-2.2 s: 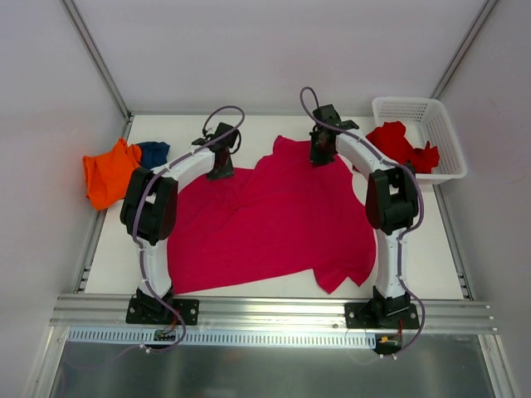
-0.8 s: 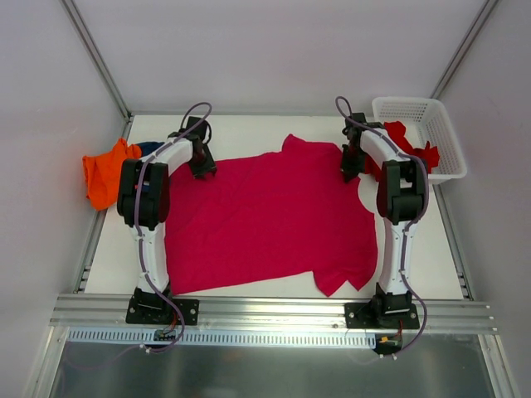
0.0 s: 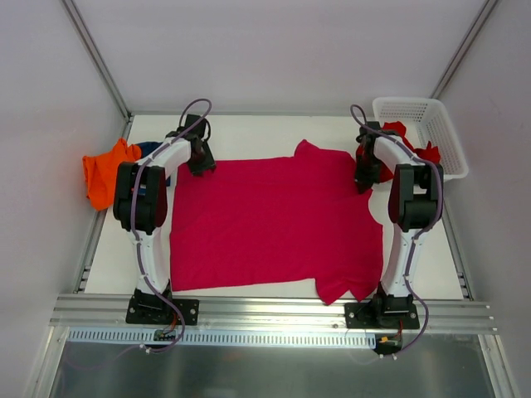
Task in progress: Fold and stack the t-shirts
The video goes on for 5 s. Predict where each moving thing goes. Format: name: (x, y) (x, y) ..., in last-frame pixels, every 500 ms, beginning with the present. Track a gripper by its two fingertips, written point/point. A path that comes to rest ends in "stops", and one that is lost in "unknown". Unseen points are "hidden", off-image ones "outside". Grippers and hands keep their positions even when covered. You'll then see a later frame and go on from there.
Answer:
crimson t-shirt: (277, 220) (277, 220) (277, 220) (277, 220) (277, 220) (277, 219) (277, 218) (278, 218) (278, 217) (279, 225) (279, 235)
robot's left gripper: (204, 175)/(213, 171) (199, 157)/(215, 153) (178, 163)/(193, 159) (176, 164)/(189, 161) (176, 166)/(189, 163) (175, 164)/(187, 160) (177, 164)/(188, 160) (183, 162)/(184, 161) (184, 166)/(185, 165) (184, 169)/(185, 169) (178, 184)/(179, 183)
robot's right gripper: (363, 193)/(363, 193) (351, 156)/(358, 158) (331, 132)/(340, 136) (306, 142)/(315, 148) (294, 147)/(304, 150) (291, 150)/(304, 151) (297, 151)/(311, 148) (307, 150)/(307, 150) (317, 144)/(317, 144) (331, 159)/(331, 159) (331, 183)/(331, 183)

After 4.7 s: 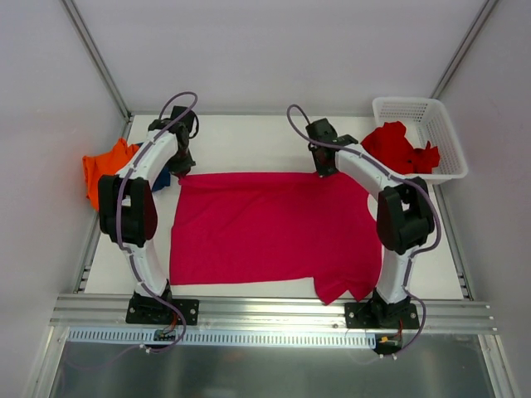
robot's left gripper: (180, 176)/(181, 176) (178, 188)/(179, 188) (167, 199)/(186, 195) (166, 184)/(189, 178) (188, 193)/(208, 191) (190, 193)/(209, 191) (190, 197)/(209, 195) (190, 197)/(208, 196) (184, 199)/(203, 198) (188, 194)/(205, 192) (191, 182)/(205, 180)
robot's right gripper: (331, 173)/(331, 173) (331, 186)/(331, 186) (329, 204)/(337, 202) (328, 191)/(347, 188) (323, 168)/(337, 166) (346, 186)/(346, 186) (366, 202)/(366, 202) (369, 209)/(389, 205) (341, 203)/(341, 203) (327, 202)/(327, 202) (327, 182)/(327, 182)

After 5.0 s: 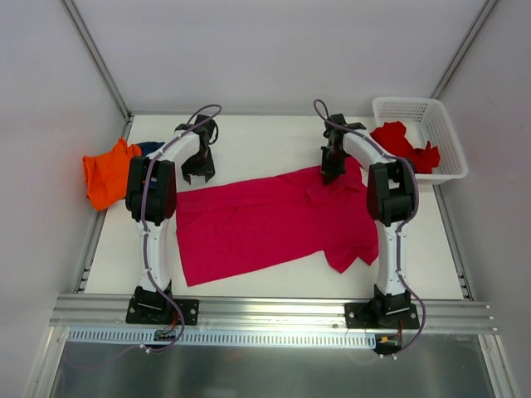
crimson t-shirt: (280, 221) (281, 217) (281, 217) (281, 217) (281, 217) (281, 218) (281, 218) (281, 218) (281, 218) (281, 216) (279, 209)
robot's left gripper: (191, 182)/(206, 181) (188, 174)/(201, 172) (198, 188)/(198, 188) (200, 203)/(200, 203) (199, 205)/(200, 205) (197, 206)/(198, 206) (196, 208)/(197, 208) (199, 186)/(200, 186) (200, 198)/(201, 198) (204, 202)/(205, 202) (203, 189)/(203, 189)
robot's right gripper: (326, 183)/(326, 183) (322, 176)/(322, 176) (313, 163)/(313, 163) (299, 167)/(299, 167) (304, 170)/(304, 170) (309, 170)/(309, 170) (316, 167)/(316, 167) (323, 139)/(332, 139) (338, 173)/(338, 173) stops

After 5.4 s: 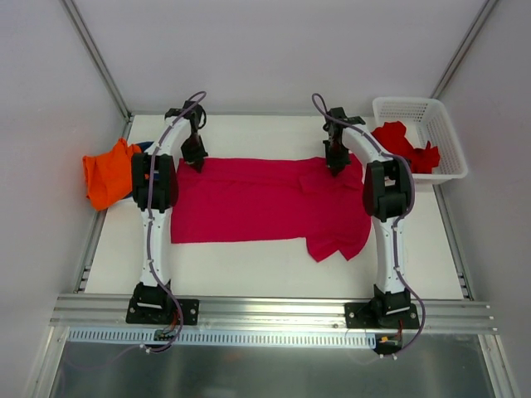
robot's left gripper: (199, 172)/(200, 172) (194, 169)/(195, 168) (175, 159)/(192, 154) (183, 177)/(198, 174) (183, 174)/(197, 171) (179, 168)/(194, 165) (187, 157)/(192, 156) (191, 165)/(195, 164) (192, 166)/(195, 165) (188, 163)/(191, 162) (191, 162)/(191, 162)
robot's right gripper: (336, 175)/(336, 175) (336, 175)/(336, 175) (341, 173)/(345, 173) (351, 181)/(357, 181) (345, 188)/(351, 188) (312, 171)/(317, 172) (275, 170)/(275, 170) (260, 185)/(260, 185) (256, 198)/(256, 198) stops

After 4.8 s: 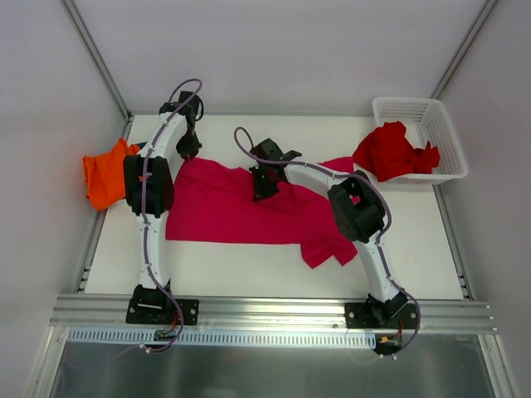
robot's left gripper: (188, 160)/(190, 159) (192, 166)/(193, 166) (190, 172)/(191, 172) (185, 181)/(185, 181) (185, 179)/(186, 179) (187, 182)/(187, 182) (188, 193)/(189, 193) (192, 175)/(193, 175) (196, 177)/(196, 177) (190, 196)/(191, 195) (186, 196)/(187, 196)
robot's right gripper: (256, 201)/(256, 201) (254, 200)/(259, 199) (256, 198)/(261, 197) (258, 188)/(263, 187) (259, 180)/(259, 180) (262, 178)/(262, 178) stops

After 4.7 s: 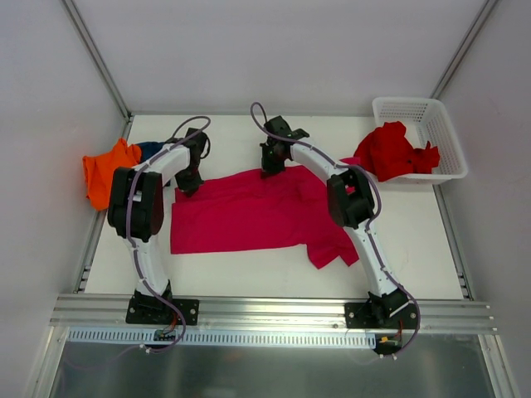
robot's left gripper: (188, 195)/(189, 195) (185, 197)/(186, 196) (190, 189)/(190, 188) (187, 180)/(187, 179) (184, 174)/(185, 174) stops
robot's right gripper: (264, 177)/(264, 177) (265, 177)/(265, 177) (271, 182)/(271, 182) (264, 181)/(267, 181) (243, 177)/(249, 176) (232, 180)/(238, 181) (229, 181)/(234, 182) (227, 193)/(231, 194) (222, 203)/(226, 203) (219, 198)/(223, 197) (206, 188)/(210, 188)

